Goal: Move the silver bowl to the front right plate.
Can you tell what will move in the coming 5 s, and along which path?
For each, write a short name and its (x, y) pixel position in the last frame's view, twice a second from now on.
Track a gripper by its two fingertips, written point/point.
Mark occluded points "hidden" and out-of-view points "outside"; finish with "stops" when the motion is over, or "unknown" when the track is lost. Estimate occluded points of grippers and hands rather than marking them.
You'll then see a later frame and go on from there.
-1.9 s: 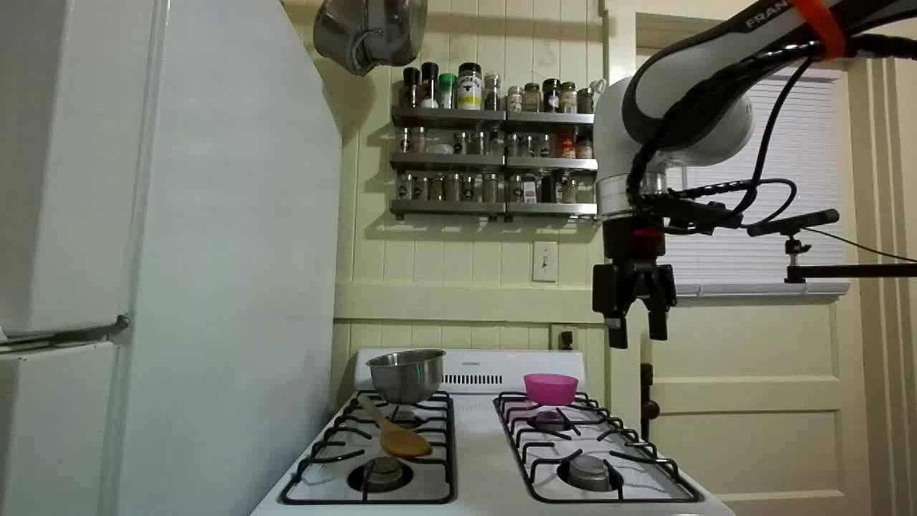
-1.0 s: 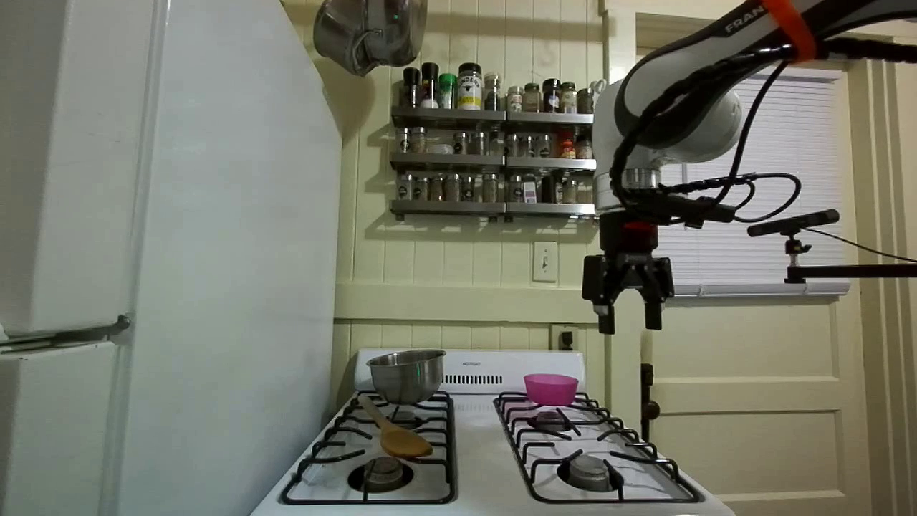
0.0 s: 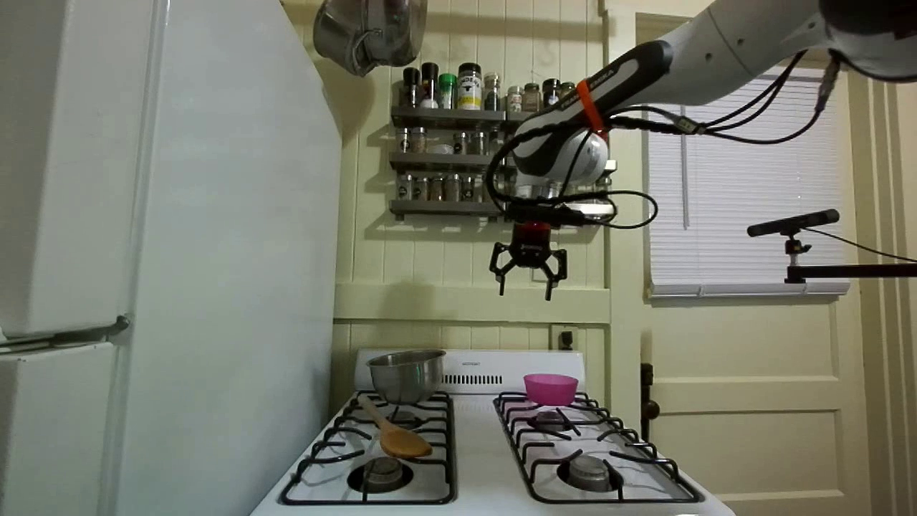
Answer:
silver bowl: (407, 376) (407, 376) (407, 376) (407, 376) (406, 376) (405, 376) (404, 376) (397, 376) (383, 359) (384, 362) (430, 363)
gripper: (547, 301)/(504, 297) (503, 317)/(461, 314) (504, 315)/(463, 312) (493, 330)/(455, 325) (468, 344)/(432, 339) (454, 356)/(419, 350) (442, 366)/(426, 363) (438, 370)/(430, 369) (424, 358)/(421, 357) (429, 354)/(426, 353) (480, 354)/(476, 353)

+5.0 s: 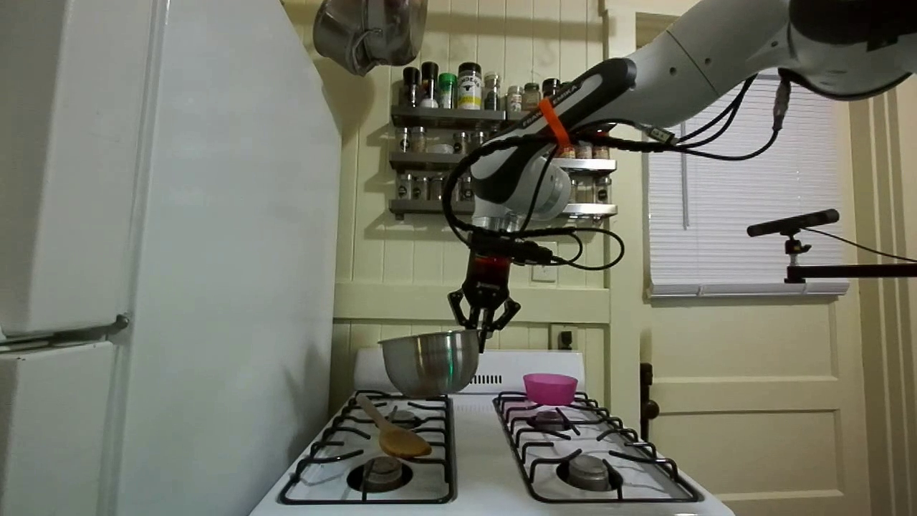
silver bowl: (430, 363) (429, 368) (443, 396) (477, 411) (532, 379) (547, 371) (548, 386) (558, 392) (577, 402) (589, 413) (595, 411)
gripper: (480, 354)/(476, 353) (478, 359)/(474, 358) (483, 386)/(478, 385) (532, 410)/(527, 408) (589, 382)/(584, 380) (595, 373)/(591, 371) (592, 393)/(588, 391) (598, 396)/(594, 394) (613, 404)/(610, 401) (622, 415)/(618, 413) (626, 414)/(623, 412)

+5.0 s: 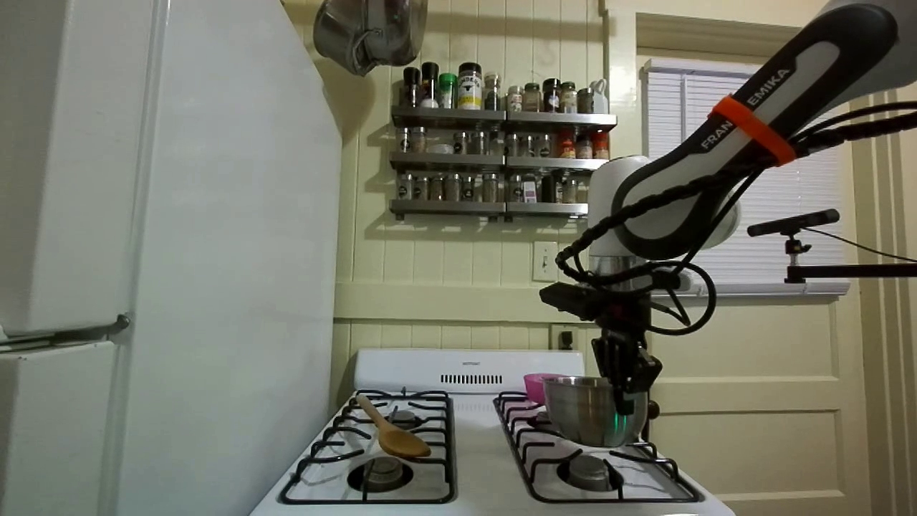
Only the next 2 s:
gripper: (626, 414)/(623, 412) (632, 421)/(615, 410) (631, 415)/(592, 390) (681, 346)/(616, 335) (754, 237)/(664, 242)

